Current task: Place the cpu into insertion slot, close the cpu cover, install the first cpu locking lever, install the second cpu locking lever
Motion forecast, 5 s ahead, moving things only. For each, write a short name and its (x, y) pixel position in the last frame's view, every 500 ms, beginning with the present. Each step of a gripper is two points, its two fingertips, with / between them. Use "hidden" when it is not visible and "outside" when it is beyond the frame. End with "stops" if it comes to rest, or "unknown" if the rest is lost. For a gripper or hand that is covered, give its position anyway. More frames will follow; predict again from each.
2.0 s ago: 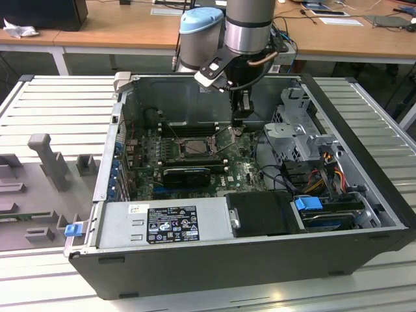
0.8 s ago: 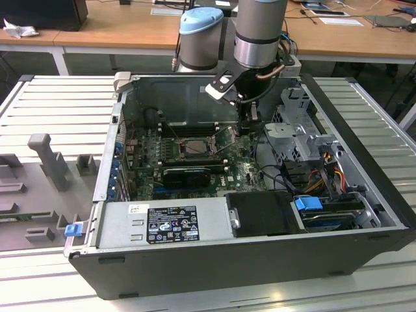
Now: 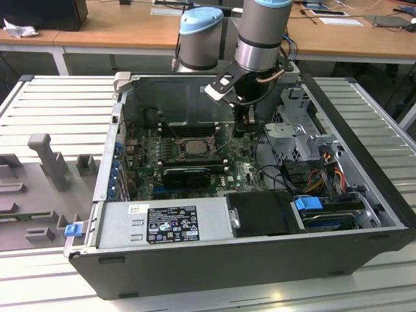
metal CPU cover: (222, 138) (221, 138) (220, 138) (219, 137) (217, 137) (216, 136) (215, 136) (214, 136) (213, 136) (209, 137) (196, 146)
gripper: (238, 138)/(237, 137) (236, 137)/(236, 137) (234, 137)/(234, 137) (232, 138)/(232, 137) (230, 138)/(230, 137) (228, 138)/(228, 137) (227, 138)/(227, 137) (225, 138)/(225, 138) (223, 138)/(223, 138) (220, 138)/(220, 138) (214, 139)/(214, 138)

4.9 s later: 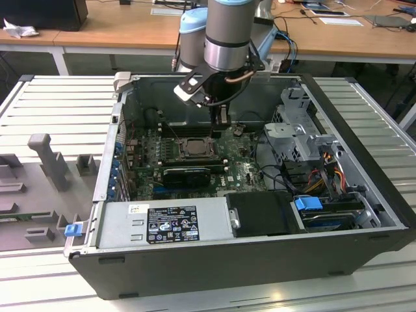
gripper: (216, 138)/(216, 138) (212, 141)/(212, 141) (205, 143)/(205, 143) (201, 142)/(201, 142) (199, 142)/(199, 142) (197, 142)/(197, 142) (197, 139)/(197, 139) (198, 129)/(197, 128) stops

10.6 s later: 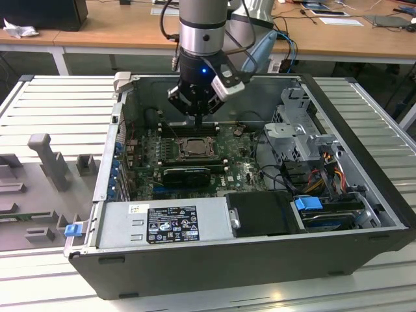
gripper: (198, 129)/(198, 129) (198, 129)/(198, 129) (198, 129)/(198, 129) (197, 130)/(197, 130) (197, 130)/(197, 130) (196, 130)/(195, 130) (184, 131)/(183, 131) (175, 131)/(174, 131) (168, 131)/(168, 131) (164, 130)/(164, 130) (162, 128)/(161, 128)

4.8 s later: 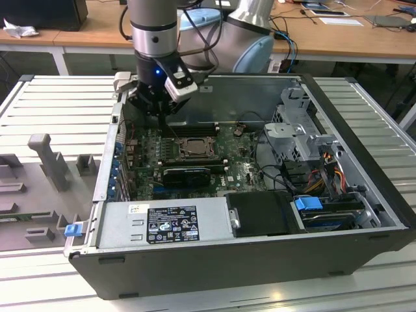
first CPU locking lever: (172, 131) (172, 131) (172, 131) (176, 131) (180, 131) (186, 132) (191, 132) stops
gripper: (163, 129)/(162, 129) (159, 127)/(159, 127) (159, 125)/(159, 125) (164, 125)/(164, 125) (179, 124)/(178, 124) (188, 125)/(188, 125) (196, 126)/(196, 126) (196, 129)/(196, 129) stops

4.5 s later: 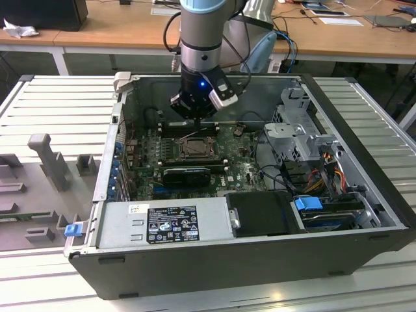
gripper: (197, 130)/(196, 130) (198, 130)/(198, 130) (200, 131)/(199, 131) (200, 132)/(200, 132) (201, 132)/(200, 132) (201, 133)/(201, 134) stops

